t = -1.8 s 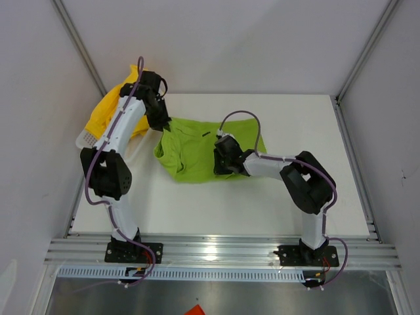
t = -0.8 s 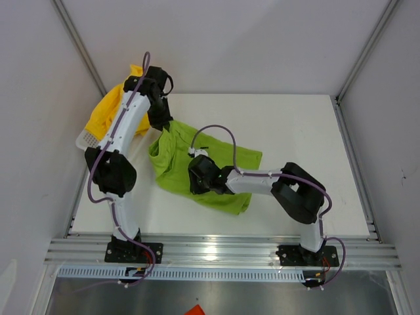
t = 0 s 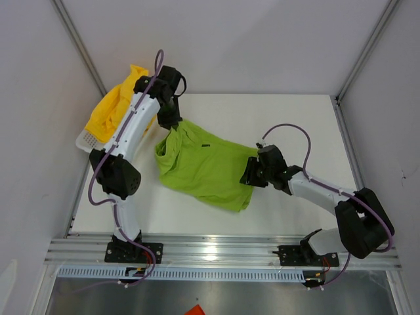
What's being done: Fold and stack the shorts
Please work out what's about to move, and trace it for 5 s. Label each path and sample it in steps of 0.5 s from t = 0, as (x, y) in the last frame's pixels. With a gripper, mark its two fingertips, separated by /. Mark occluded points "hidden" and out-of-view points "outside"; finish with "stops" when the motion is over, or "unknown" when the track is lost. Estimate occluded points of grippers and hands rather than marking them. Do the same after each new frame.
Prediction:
green shorts: (205, 167) (209, 163) (206, 167) (206, 170) (207, 172) (208, 174) (210, 177) (213, 179) (216, 180) stops
robot's left gripper: (174, 130)/(174, 130) (182, 126)/(182, 126) (192, 132)/(192, 132) (206, 144)/(207, 144) (208, 158)/(209, 158) (212, 162)/(212, 162) (215, 163)/(216, 163) (218, 168)/(219, 169) (226, 176)/(245, 179) (229, 170)/(247, 171) (205, 171)/(222, 172)
robot's right gripper: (240, 181)/(247, 182) (245, 190)/(245, 190) (222, 199)/(222, 199) (213, 197)/(213, 197) (211, 195)/(211, 195) (211, 196)/(211, 196) (216, 203)/(221, 203) (229, 195)/(235, 195) (252, 194)/(258, 195) (247, 192)/(258, 195) (239, 194)/(255, 203)

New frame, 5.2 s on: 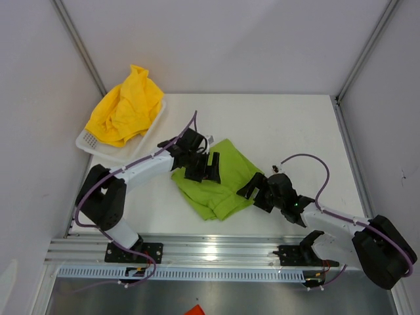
green shorts: (217, 180) (214, 182) (214, 182) (214, 182) (229, 173) (245, 164) (262, 155) (289, 141) (309, 124) (311, 115) (310, 112)
robot's left gripper: (203, 181)/(220, 182) (201, 192)/(218, 197) (199, 192)/(217, 199) (199, 193)/(216, 200) (199, 192)/(216, 199) (197, 175)/(216, 181) (191, 179)/(210, 184) (192, 186)/(209, 191) (196, 192)/(212, 198) (198, 194)/(214, 200) (198, 195)/(214, 200)
robot's right gripper: (238, 193)/(252, 202) (234, 182)/(246, 192) (242, 173)/(255, 181) (234, 172)/(246, 176) (236, 181)/(238, 181) (256, 171)/(257, 172) (290, 163)/(291, 164) (313, 152)/(314, 153) (331, 137)/(332, 138) (334, 127)/(335, 128) (328, 115)/(340, 126)

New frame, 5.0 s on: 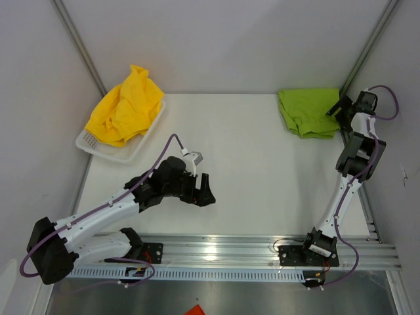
yellow shorts: (126, 110) (126, 110) (126, 110) (126, 110) (126, 110) (126, 110) (127, 109) (131, 103) (130, 79) (141, 124) (171, 140)
robot's left gripper: (198, 195)/(215, 200) (191, 180)/(211, 183) (176, 161)/(198, 160) (162, 157)/(184, 156) (128, 142)/(149, 130) (122, 124)/(138, 111) (132, 128)/(142, 121) (122, 104)/(122, 104) (90, 19)/(90, 19) (117, 54)/(117, 54) (183, 111)/(183, 111)
robot's right gripper: (328, 115)/(340, 126) (336, 126)/(349, 141) (332, 131)/(342, 150) (310, 135)/(325, 147) (291, 151)/(307, 160) (287, 154)/(303, 162) (285, 156)/(301, 164) (282, 156)/(297, 163) (270, 158)/(285, 164) (248, 163)/(262, 161) (229, 183)/(241, 172)

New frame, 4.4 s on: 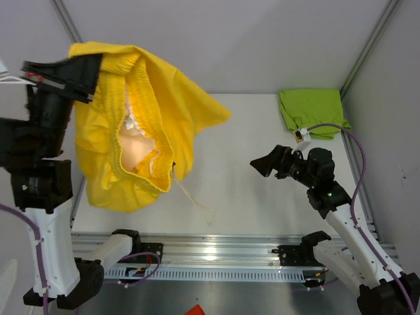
yellow shorts: (138, 123) (168, 139) (199, 154) (215, 162) (213, 162) (207, 160) (209, 154) (216, 161) (239, 185) (230, 196) (231, 196)
robot's left gripper: (102, 43)/(102, 43) (180, 110)/(180, 110) (192, 121)/(192, 121) (194, 134)/(194, 134) (190, 135)/(190, 135) (186, 130)/(186, 130) (174, 122)/(174, 122) (166, 130)/(166, 130) (168, 148)/(168, 148) (181, 165)/(186, 160) (163, 155)/(178, 150)
robot's right gripper: (251, 162)/(266, 161) (233, 181)/(245, 170) (218, 171)/(234, 162) (227, 163)/(245, 157) (242, 189)/(260, 184) (243, 194)/(244, 194) (270, 139)/(270, 139) (292, 130)/(292, 130) (330, 134)/(330, 134) (277, 158)/(277, 158) (271, 137)/(282, 140)

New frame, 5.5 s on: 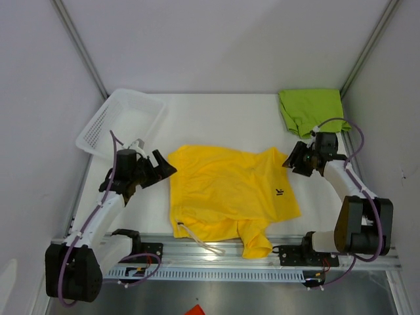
robot's left gripper: (159, 178)/(175, 170) (161, 177)/(176, 169) (163, 176)/(176, 169) (163, 175)/(176, 168) (164, 176)/(176, 169) (165, 176)/(177, 169) (165, 176)/(177, 169) (166, 176)/(177, 170) (171, 182)/(179, 178) (177, 175)/(177, 175) (171, 163)/(171, 163)
robot's right gripper: (283, 165)/(292, 169) (283, 171)/(292, 176) (283, 174)/(290, 178) (278, 174)/(288, 179) (283, 181)/(291, 185) (282, 181)/(291, 185) (283, 181)/(283, 181) (291, 170)/(291, 170) (290, 169)/(290, 169) (295, 175)/(295, 175) (305, 167)/(305, 167)

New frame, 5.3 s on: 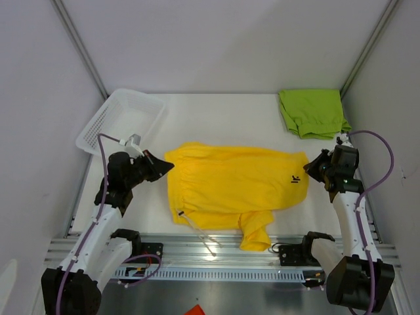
yellow shorts: (235, 190) (236, 166) (225, 166) (218, 183) (222, 193) (225, 203) (228, 174) (228, 168) stops
robot's left gripper: (172, 165)/(172, 165) (162, 136)/(162, 136) (110, 135)/(110, 135) (65, 185)/(65, 185) (159, 165)/(159, 165) (163, 161)/(163, 161) (160, 128)/(172, 120) (158, 124)/(172, 115) (164, 168)/(179, 160) (162, 181)/(177, 173) (161, 190)/(177, 181)
robot's right gripper: (306, 167)/(306, 167) (326, 136)/(326, 136) (358, 121)/(358, 121) (406, 182)/(406, 182) (304, 164)/(304, 164) (287, 152)/(287, 152) (282, 120)/(288, 125) (284, 118)/(297, 129) (281, 168)/(295, 178) (279, 179)/(291, 188) (284, 179)/(284, 179)

